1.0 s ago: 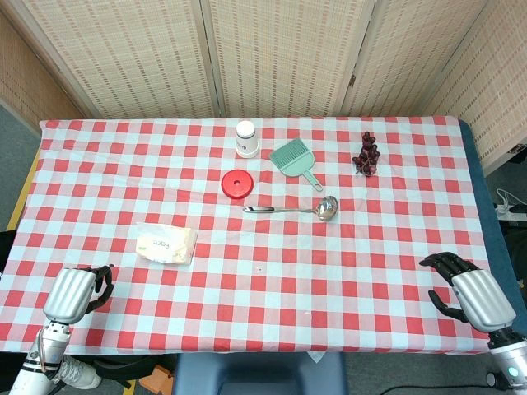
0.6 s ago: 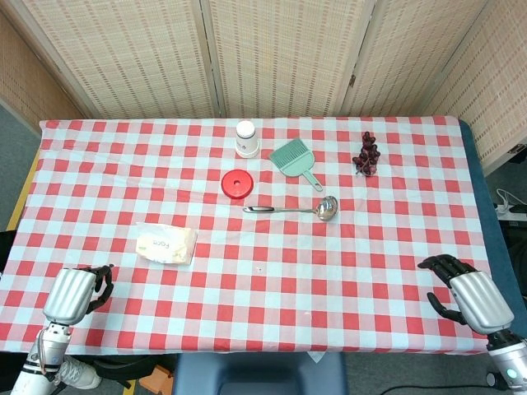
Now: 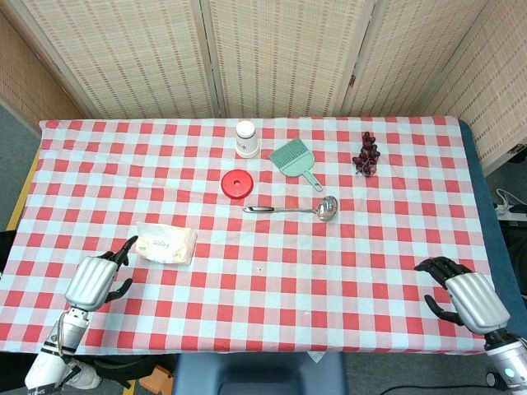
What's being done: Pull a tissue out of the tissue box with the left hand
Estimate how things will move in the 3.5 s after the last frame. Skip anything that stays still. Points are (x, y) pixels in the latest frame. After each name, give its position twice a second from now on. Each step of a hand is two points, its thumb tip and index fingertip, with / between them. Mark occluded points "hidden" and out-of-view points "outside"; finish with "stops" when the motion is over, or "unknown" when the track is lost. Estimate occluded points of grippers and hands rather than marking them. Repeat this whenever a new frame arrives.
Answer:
white tissue: (158, 231) (158, 231) (158, 231) (158, 231) (159, 232) (168, 225) (185, 208) (200, 201)
left robot hand: (131, 280)/(137, 237) (156, 253)/(166, 216) (161, 242)/(171, 219) (156, 239)/(161, 225) (153, 235)/(156, 231) (164, 210)/(168, 207) (189, 181)/(193, 176) (203, 170)/(207, 165)

